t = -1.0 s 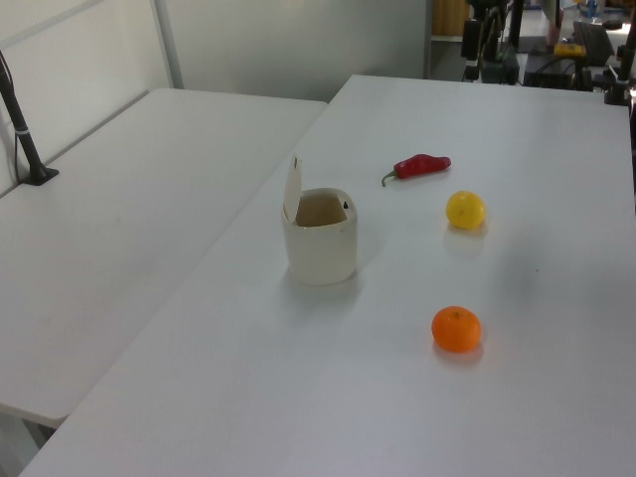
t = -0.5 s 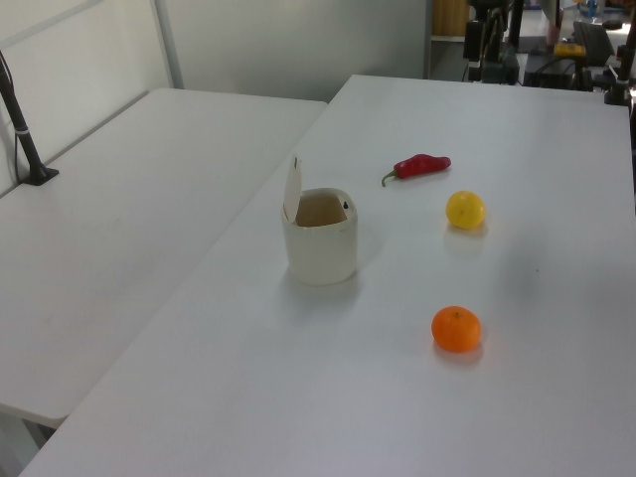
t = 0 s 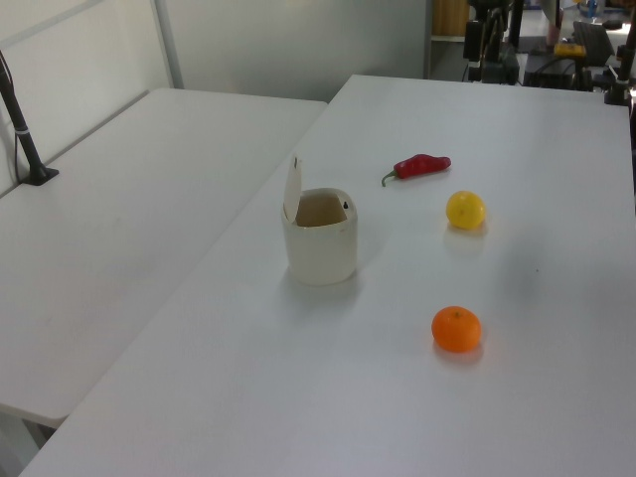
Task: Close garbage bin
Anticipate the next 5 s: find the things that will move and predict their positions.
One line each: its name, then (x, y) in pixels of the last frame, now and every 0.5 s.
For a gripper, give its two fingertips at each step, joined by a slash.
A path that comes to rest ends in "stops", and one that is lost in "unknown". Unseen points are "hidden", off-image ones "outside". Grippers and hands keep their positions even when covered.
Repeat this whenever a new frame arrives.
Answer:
gripper: (492, 62)/(475, 80) (491, 64)/(476, 81) (484, 77)/(483, 78) (484, 77)/(484, 78) (467, 76)/(467, 76) (423, 67)/(423, 67) (367, 69)/(367, 69) (322, 86)/(322, 87) (293, 114)/(293, 115) (275, 153)/(275, 154) (274, 150)/(274, 151)

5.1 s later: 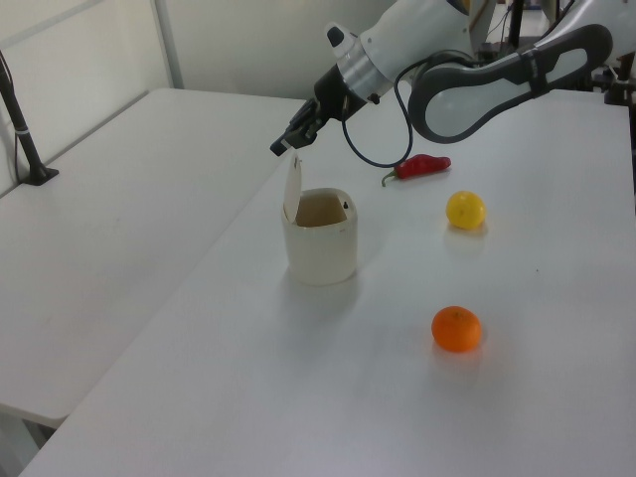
white garbage bin lid: (293, 189) (294, 189) (301, 192) (309, 197) (315, 203) (317, 207) stops
gripper: (275, 151)/(275, 151) (280, 159)/(280, 160) (298, 174)/(297, 174) (313, 177)/(313, 177) (330, 189)/(330, 190) (335, 204)/(335, 205) (335, 205)/(335, 205) (339, 194)/(339, 194) (384, 146)/(384, 146) (445, 102)/(445, 102) (476, 81)/(472, 88)

